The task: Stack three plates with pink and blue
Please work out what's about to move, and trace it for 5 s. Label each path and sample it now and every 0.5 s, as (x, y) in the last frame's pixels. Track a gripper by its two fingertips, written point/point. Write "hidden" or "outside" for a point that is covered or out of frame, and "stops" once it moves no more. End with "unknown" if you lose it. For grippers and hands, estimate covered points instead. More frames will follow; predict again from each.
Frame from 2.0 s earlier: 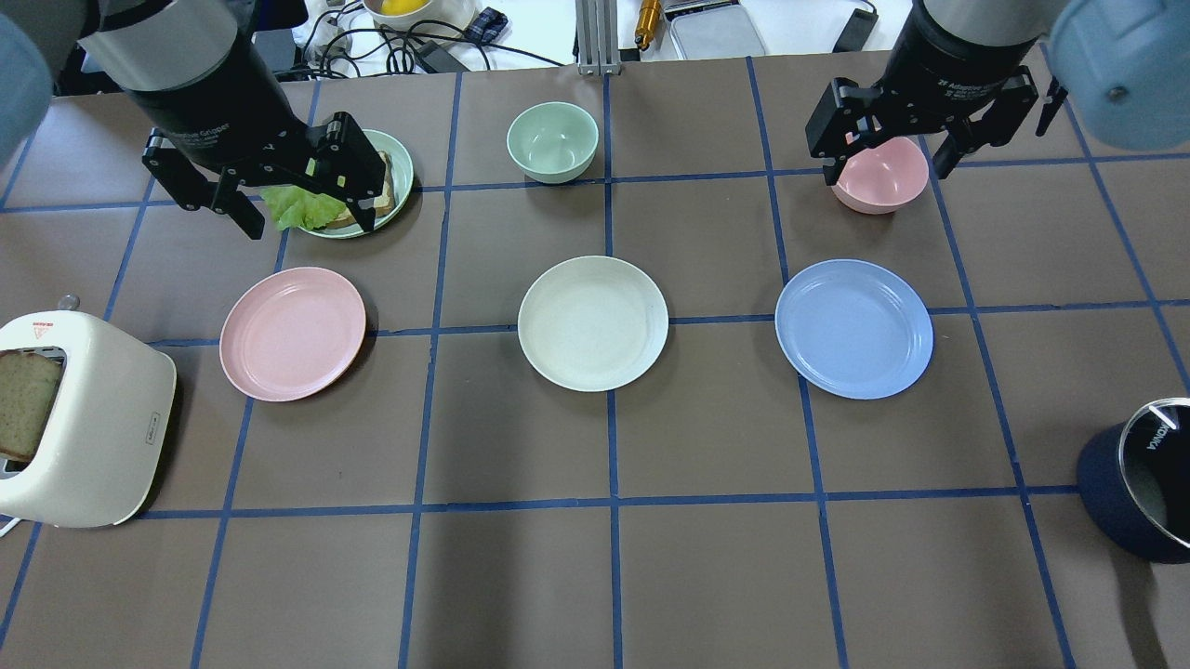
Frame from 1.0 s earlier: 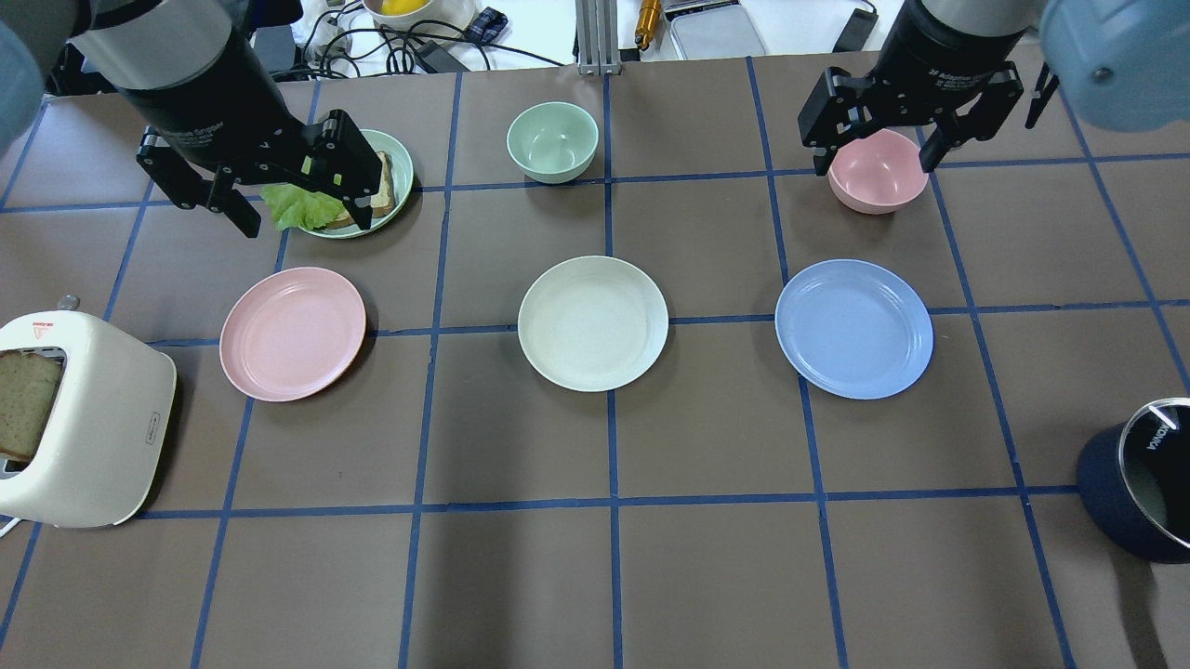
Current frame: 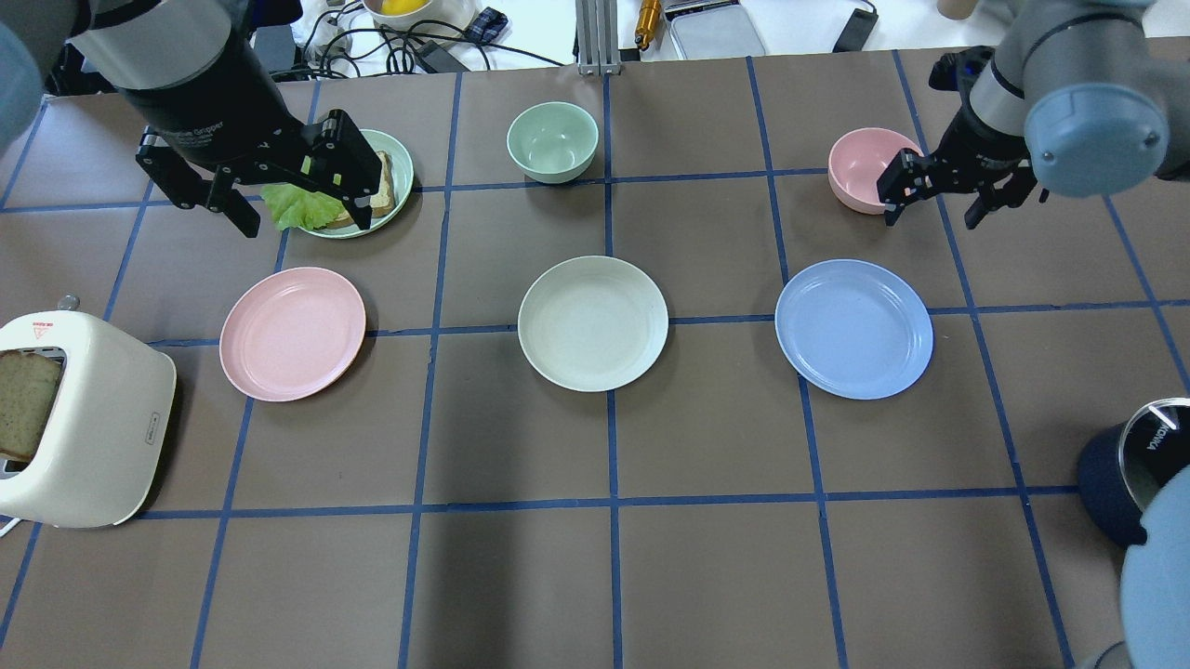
blue plate: (853, 329) (853, 329) (853, 329) (853, 329) (846, 318) (844, 301) (850, 282) (853, 273) stops
robot's right gripper: (890, 223)/(964, 226) (896, 278)/(961, 290) (893, 303)/(954, 318) (890, 312)/(944, 323) (898, 317)/(914, 321) (909, 308)/(913, 309) (922, 284)/(925, 284) (924, 276)/(927, 276) stops

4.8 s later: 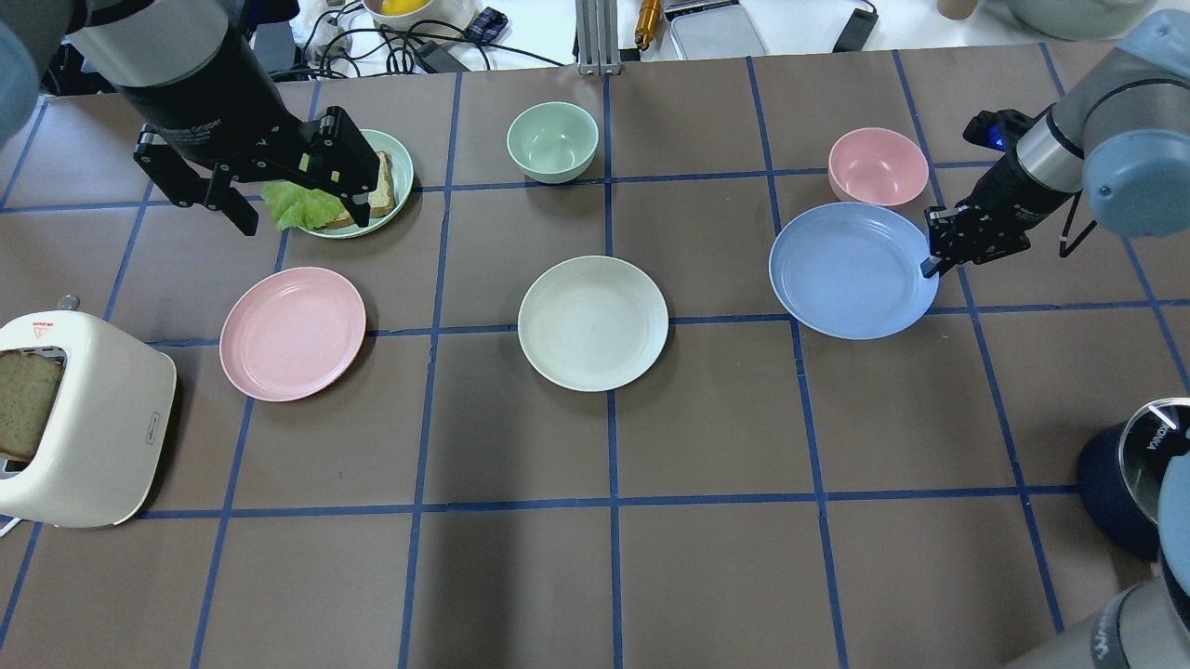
pink plate: (292, 333) (292, 333) (292, 333) (292, 333) (294, 334) (298, 336) (310, 335) (400, 313) (513, 323) (571, 324) (587, 325)
robot's left gripper: (259, 227)/(361, 218) (262, 232)/(363, 223) (314, 260)/(396, 258) (335, 317)/(401, 318) (337, 348)/(381, 348) (356, 349)/(364, 349) (372, 329)/(376, 329) (467, 292)/(470, 292) (587, 295)/(590, 295) (640, 293)/(643, 292) (659, 306)/(662, 305)

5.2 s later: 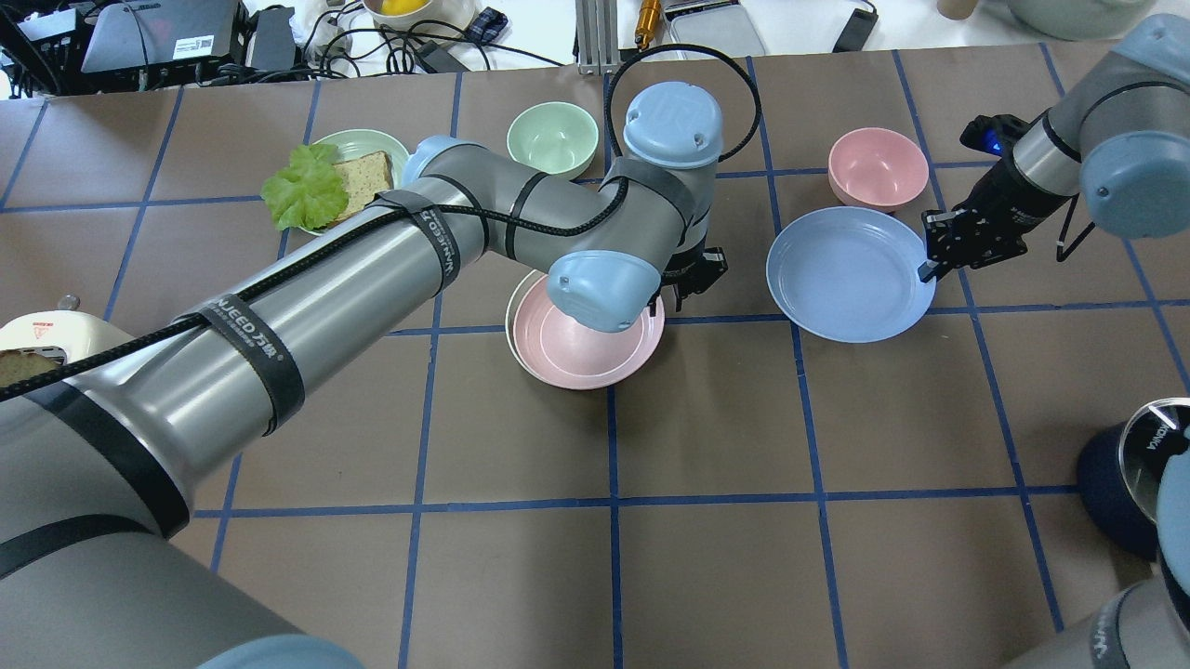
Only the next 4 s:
blue plate: (852, 273) (852, 273) (772, 272) (682, 270) (610, 290) (593, 309) (589, 315) stops
robot's left gripper: (653, 305)/(669, 302) (600, 264)/(666, 250) (471, 221)/(549, 215) (357, 223)/(449, 224) (334, 211)/(430, 212) (327, 206)/(424, 202) (318, 208)/(416, 201) stops
robot's right gripper: (923, 278)/(926, 278) (922, 278)/(925, 278) (868, 268)/(871, 269) (762, 272)/(765, 273) (676, 304)/(679, 305) (664, 319)/(668, 320) (658, 320)/(666, 323) (671, 230)/(727, 246) (742, 149)/(824, 152)

